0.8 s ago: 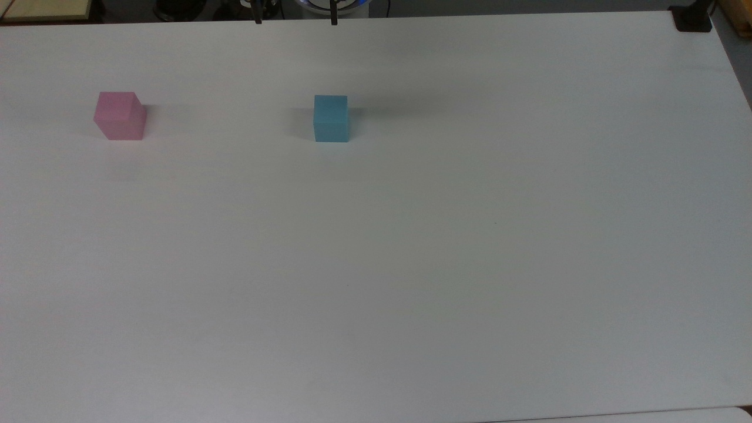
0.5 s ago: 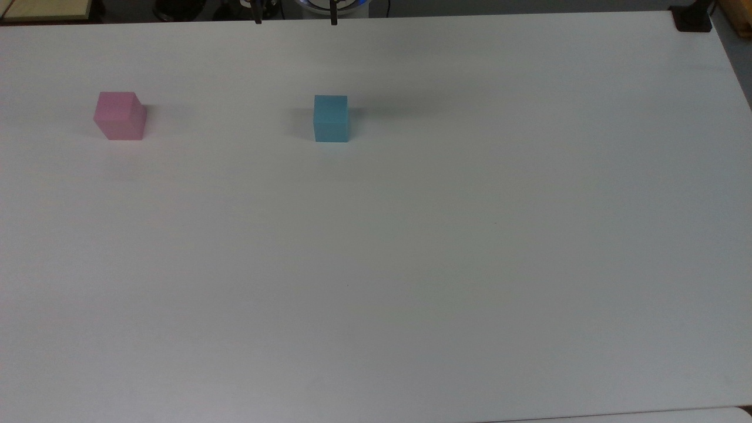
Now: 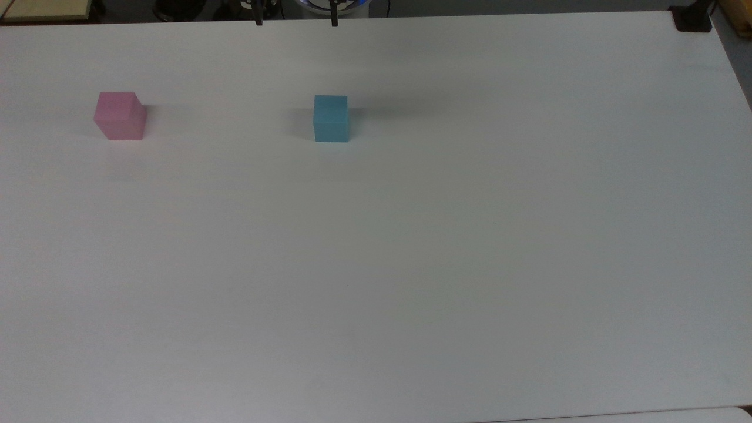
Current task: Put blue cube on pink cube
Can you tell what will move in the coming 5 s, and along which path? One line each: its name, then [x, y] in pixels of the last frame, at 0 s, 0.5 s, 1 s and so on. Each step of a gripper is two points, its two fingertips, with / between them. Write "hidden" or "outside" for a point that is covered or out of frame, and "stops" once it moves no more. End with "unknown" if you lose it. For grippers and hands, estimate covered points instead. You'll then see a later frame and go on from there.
blue cube: [331, 119] [331, 119] [331, 119] [331, 119] [331, 119] [331, 119] [331, 119] [330, 119] [328, 109] [326, 47] [299, 33]
gripper: [262, 18]/[330, 20] [270, 20]/[338, 20] [331, 16]/[399, 14] outside [322, 25]/[380, 27] [315, 98]/[364, 101] [303, 103]/[351, 108] [311, 121]/[350, 124] [314, 118]/[344, 120] [307, 43]/[343, 46] [294, 30]/[332, 32]

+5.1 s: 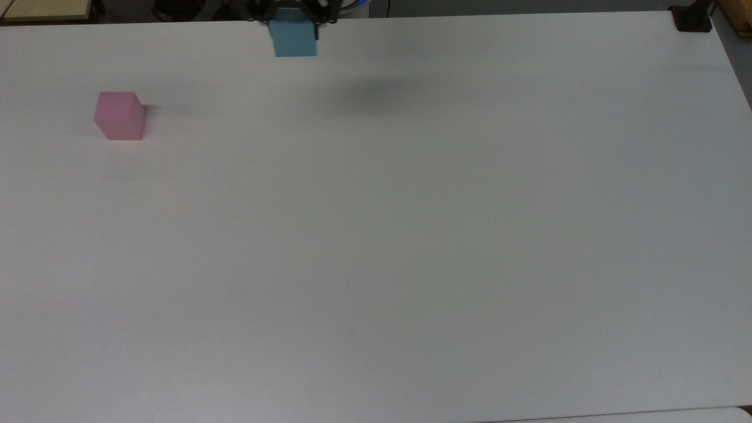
blue cube: [293, 32] [163, 32] [121, 47] [104, 71] [101, 83] [99, 85] [109, 95] stops
gripper: [274, 32]/[312, 34] [150, 32]/[187, 33] [109, 45]/[145, 47] [89, 73]/[124, 77] [88, 87]/[122, 91] [86, 87]/[120, 91] [74, 83]/[127, 89] [59, 74]/[116, 81] [157, 58]/[223, 65] [237, 39]/[305, 52] [251, 27]/[319, 38]

